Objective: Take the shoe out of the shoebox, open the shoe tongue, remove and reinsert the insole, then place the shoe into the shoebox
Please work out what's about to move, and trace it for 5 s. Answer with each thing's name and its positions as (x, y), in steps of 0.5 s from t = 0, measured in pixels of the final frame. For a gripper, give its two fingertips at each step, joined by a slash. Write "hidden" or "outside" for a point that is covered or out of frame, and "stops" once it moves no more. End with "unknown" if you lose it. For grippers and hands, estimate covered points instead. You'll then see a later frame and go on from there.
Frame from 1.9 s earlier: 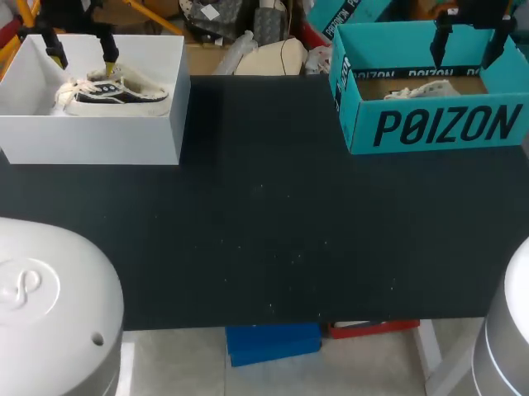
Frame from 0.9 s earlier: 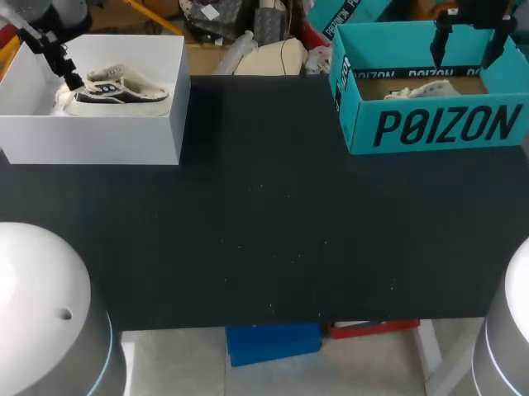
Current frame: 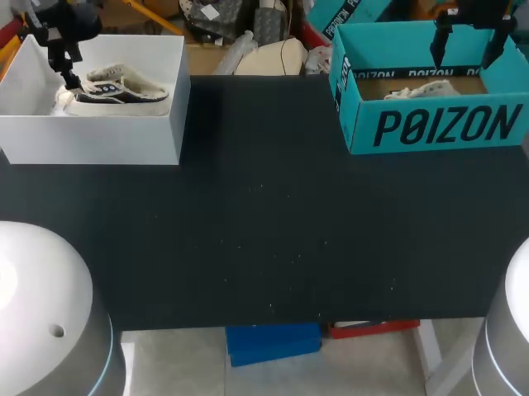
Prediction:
black and cream canvas sneaker: (112, 94) (112, 94) (112, 94) (112, 94) (112, 93) (110, 80) (125, 57) (169, 45) (228, 92) (255, 147) (266, 183)
robot's left gripper: (79, 62)/(80, 91) (101, 64)/(98, 84) (119, 82)/(115, 94) (121, 95)/(117, 105) (121, 105)/(120, 106) (116, 92)/(115, 92) (122, 54)/(122, 55) (178, 54)/(178, 55) (248, 101)/(248, 102) (270, 160)/(270, 161) (279, 197)/(279, 198)

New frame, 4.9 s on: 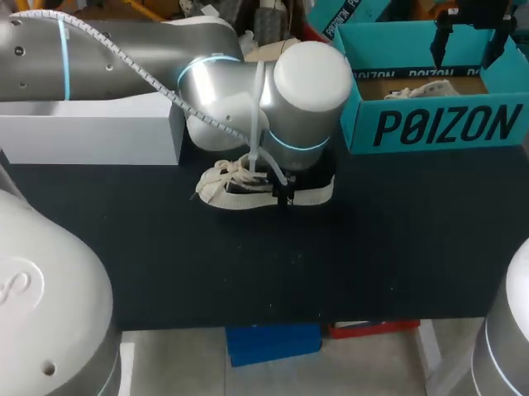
black and cream canvas sneaker: (265, 181) (268, 188) (270, 194) stops
robot's left gripper: (279, 192)/(279, 193) (290, 206)/(289, 214) (310, 159)/(306, 193) (255, 132)/(249, 166) (210, 137)/(205, 173) (206, 138)/(201, 174) stops
robot's right gripper: (438, 68)/(480, 67) (438, 68)/(480, 67) (438, 68)/(480, 67) (438, 68)/(480, 67) (438, 68)/(480, 67) (399, 56)/(438, 54) (331, 69)/(362, 55) (341, 72)/(361, 54) (329, 95)/(341, 71) (337, 115)/(333, 80) (328, 151)/(327, 116)

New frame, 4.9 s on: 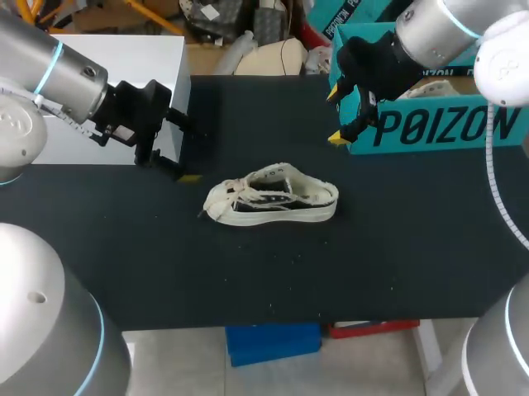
robot's left gripper: (205, 139)/(200, 175) (205, 139)/(200, 175) (205, 139)/(200, 175) (205, 139)/(200, 175) (205, 139)/(200, 175) (205, 139)/(200, 175) (205, 139)/(200, 175) (224, 149)/(222, 186) (247, 151)/(248, 185) (241, 144)/(253, 174) (236, 154)/(265, 176)
robot's right gripper: (330, 142)/(329, 108) (324, 175)/(325, 141) (322, 192)/(321, 159) (314, 207)/(313, 175) (310, 215)/(310, 183) (309, 219)/(309, 189) stops

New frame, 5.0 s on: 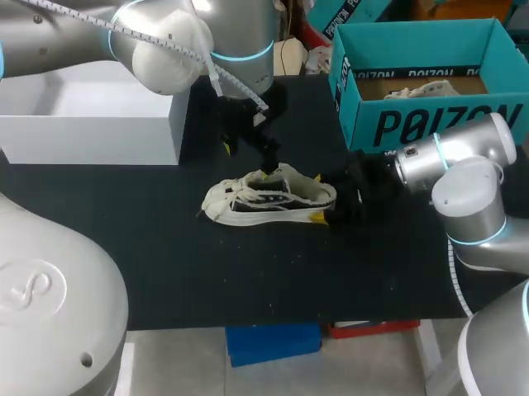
robot's left gripper: (236, 154)/(265, 176) (236, 158)/(276, 171) (257, 172)/(295, 175) (261, 187)/(297, 195) (266, 185)/(278, 190) (270, 188)/(271, 188) (259, 173)/(260, 173) (220, 178)/(231, 181) (188, 181)/(226, 188) (188, 189)/(226, 197) (205, 162)/(242, 172)

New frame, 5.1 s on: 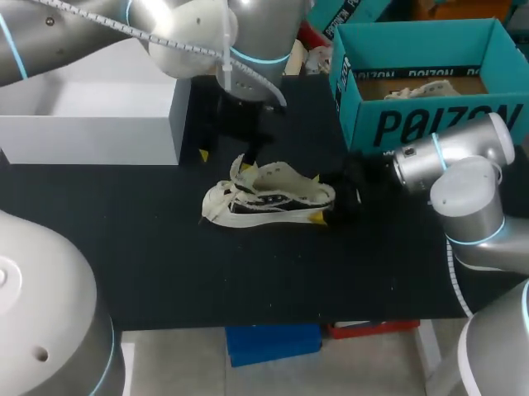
robot's left gripper: (212, 160)/(242, 169) (251, 170)/(252, 170) (257, 171)/(257, 171) (271, 173)/(271, 173) (277, 184)/(277, 184) (277, 179)/(277, 179) (274, 185)/(274, 185) (282, 197)/(282, 197) (285, 211)/(285, 211) (287, 217)/(287, 217) (287, 214)/(287, 218)

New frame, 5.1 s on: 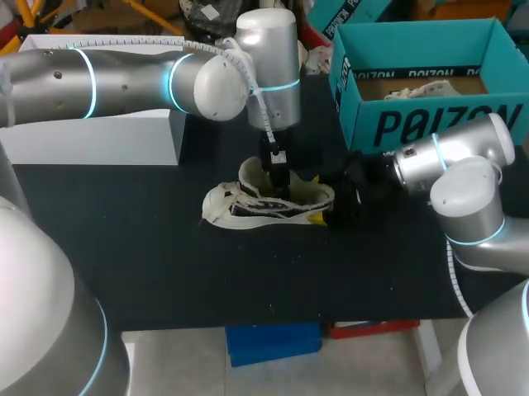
robot's left gripper: (286, 212)/(286, 218) (280, 209)/(281, 216) (276, 206)/(277, 214) (273, 201)/(275, 210) (273, 203)/(274, 207) (272, 203)/(272, 206) (271, 203)/(271, 205) (267, 196)/(267, 198) (271, 205)/(271, 206) (277, 197)/(278, 213) (283, 194)/(286, 213)

